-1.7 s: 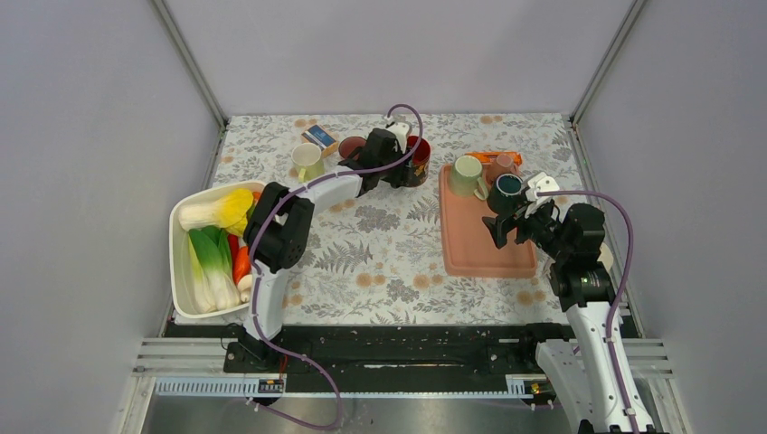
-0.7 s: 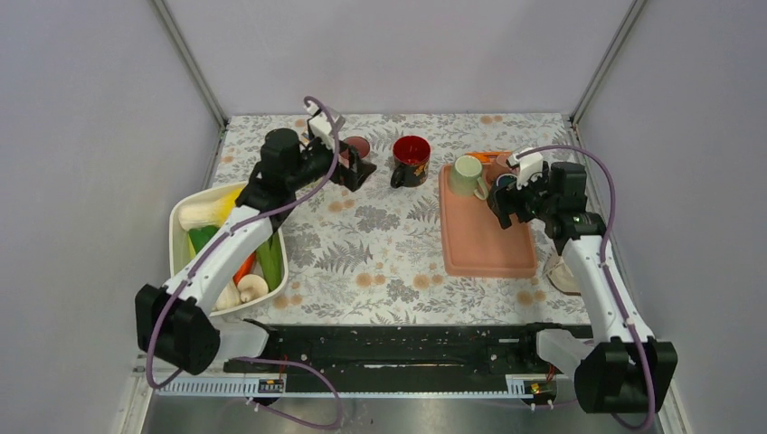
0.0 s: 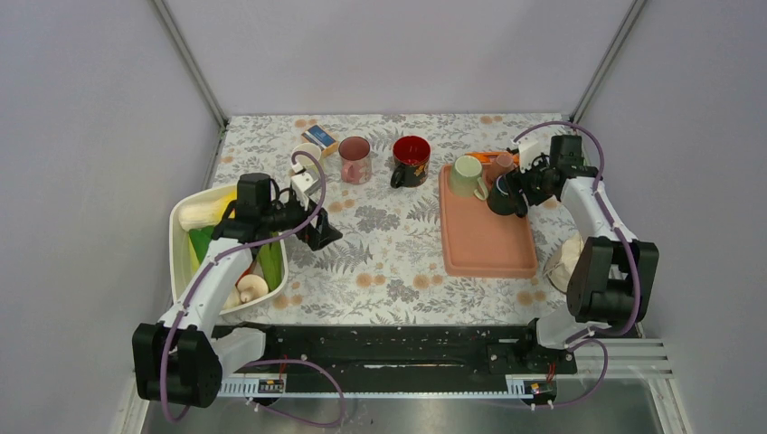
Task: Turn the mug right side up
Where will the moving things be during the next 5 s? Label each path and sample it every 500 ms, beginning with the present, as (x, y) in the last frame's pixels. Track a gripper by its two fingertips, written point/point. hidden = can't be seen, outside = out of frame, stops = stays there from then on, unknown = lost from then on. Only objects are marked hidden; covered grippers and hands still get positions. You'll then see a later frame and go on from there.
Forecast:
dark green mug: (505, 193) (505, 193) (506, 194) (509, 188) (499, 143) (467, 120) (432, 135) (414, 147) (407, 148) stops
robot's left gripper: (325, 211)/(343, 233) (323, 216)/(339, 237) (324, 219)/(340, 239) (327, 209)/(340, 230) (351, 153)/(363, 177) (394, 166)/(397, 184) (410, 170)/(408, 188) (414, 171)/(410, 186) (413, 176)/(410, 183) stops
robot's right gripper: (511, 204)/(532, 191) (516, 205)/(528, 197) (520, 204)/(523, 201) (528, 201)/(532, 199) (510, 163)/(514, 162) (466, 149)/(467, 148) (442, 160)/(442, 158) (425, 169)/(425, 168) (417, 171)/(418, 170) (413, 172)/(414, 170) (410, 176)/(411, 174)

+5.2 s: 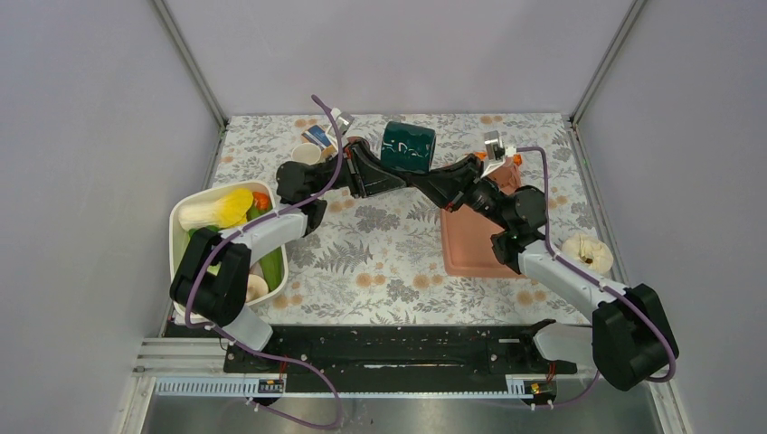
dark green mug: (407, 147) (403, 143) (389, 162) (353, 194) (324, 215) (314, 215) (311, 208) stops
robot's left gripper: (407, 179)/(407, 181) (397, 171)/(397, 173) (380, 184)/(381, 187) (331, 212)/(334, 215) (305, 233)/(308, 236) (300, 229)/(304, 231) (298, 224)/(302, 225) (293, 218)/(305, 222) (278, 193)/(309, 205) (281, 182)/(312, 197) (291, 191)/(319, 210)
robot's right gripper: (410, 178)/(411, 175) (407, 219)/(411, 198) (420, 221)/(427, 194) (426, 231)/(436, 200) (428, 236)/(439, 204) (430, 237)/(442, 206) (431, 237)/(443, 205) (432, 234)/(445, 203) (442, 191)/(466, 168) (459, 177)/(483, 161) (467, 186)/(486, 171)

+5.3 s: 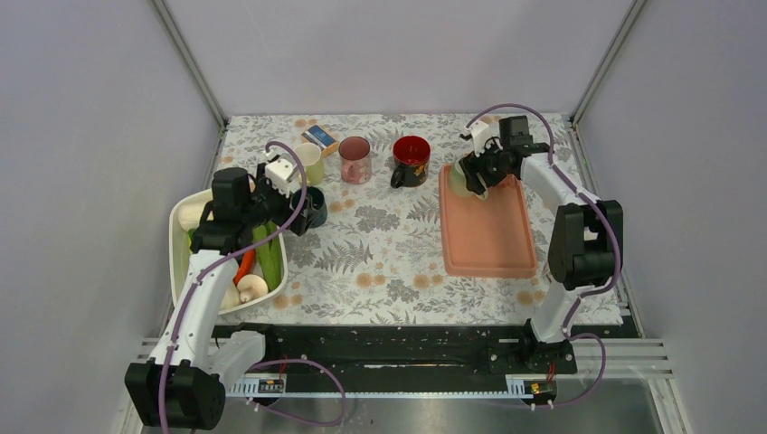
light green mug: (466, 176) (465, 176) (465, 178) (470, 171) (469, 137) (453, 130) (435, 140) (418, 150) stops
robot's left gripper: (292, 192)/(319, 211) (293, 194)/(320, 214) (295, 195)/(322, 215) (303, 191)/(327, 211) (357, 159)/(371, 181) (403, 162)/(404, 173) (420, 173)/(417, 186) (421, 172)/(416, 183) stops
robot's right gripper: (469, 188)/(485, 174) (472, 187)/(483, 178) (476, 187)/(479, 184) (484, 185)/(488, 182) (478, 155)/(483, 152) (463, 156)/(465, 154) (444, 163)/(444, 161) (428, 173)/(429, 171) (423, 175)/(424, 173) stops

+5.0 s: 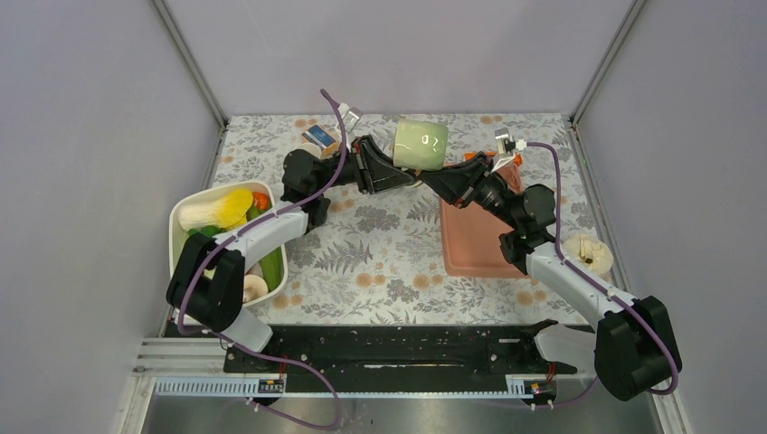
light green mug: (421, 146) (422, 150) (417, 156) (396, 175) (371, 200) (360, 206) stops
robot's left gripper: (416, 176)/(415, 178) (412, 174)/(412, 176) (401, 167)/(402, 169) (379, 181)/(381, 184) (357, 220)/(360, 222) (349, 218)/(353, 220) (349, 215)/(353, 217) (350, 212)/(354, 213) (346, 211)/(357, 215) (334, 199)/(361, 212) (319, 175)/(349, 194)
robot's right gripper: (420, 174)/(421, 171) (418, 175)/(419, 173) (409, 223)/(414, 197) (424, 230)/(436, 198) (431, 227)/(449, 197) (435, 227)/(453, 197) (436, 226)/(455, 197) (437, 226)/(455, 197) (437, 226)/(456, 196) (438, 225)/(457, 196) (450, 193)/(476, 168)

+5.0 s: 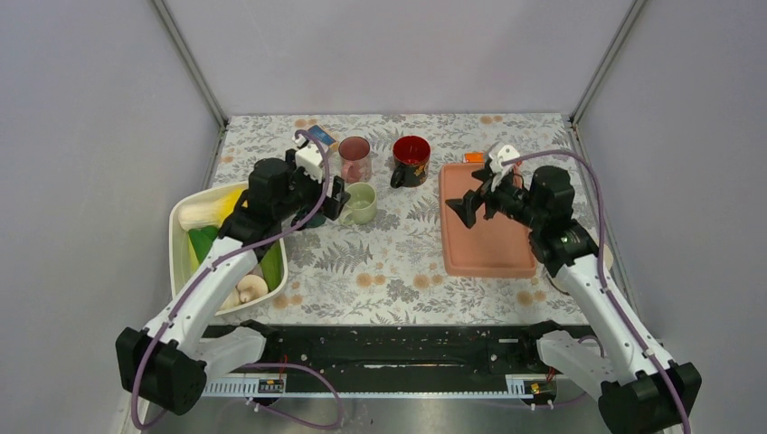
robot's left gripper: (320, 176)/(350, 194) (315, 180)/(345, 199) (324, 191)/(350, 215) stops
robot's right gripper: (447, 200)/(472, 173) (488, 165)/(518, 148) (509, 168)/(534, 152) (503, 175)/(523, 160) (500, 177)/(515, 165) (500, 181)/(512, 172) (504, 178)/(510, 174) stops

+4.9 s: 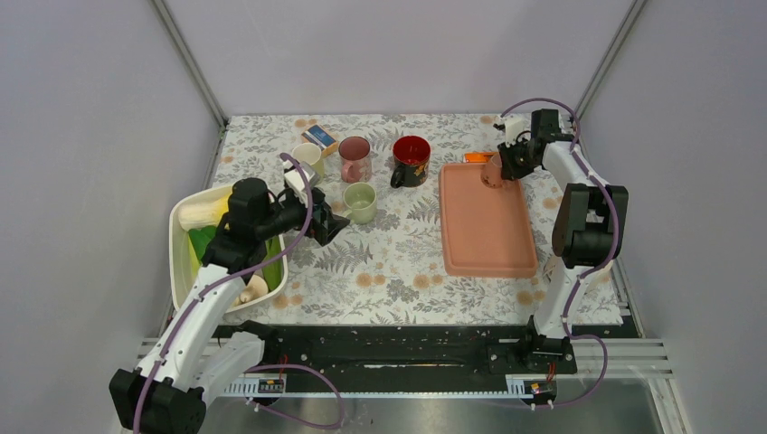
salmon patterned mug: (496, 170) (491, 162) (470, 137) (424, 141) (401, 156) (390, 166) (386, 167) (390, 162) stops
robot's left gripper: (326, 196)/(349, 219) (338, 179)/(359, 203) (369, 166)/(383, 184) (390, 175)/(393, 191) (395, 177)/(394, 192) (394, 178)/(394, 190) (395, 177)/(394, 192) (395, 178)/(394, 193) (395, 181)/(394, 189) (394, 183)/(393, 185) (389, 182)/(389, 183)
robot's right gripper: (503, 177)/(506, 175) (501, 168)/(505, 166) (480, 141)/(484, 139) (430, 152)/(431, 151) (410, 169)/(410, 167) (400, 181)/(400, 179) (397, 180)/(397, 178) (403, 173)/(402, 171) (402, 172)/(402, 170) (399, 179)/(399, 177) (399, 193)/(400, 180)

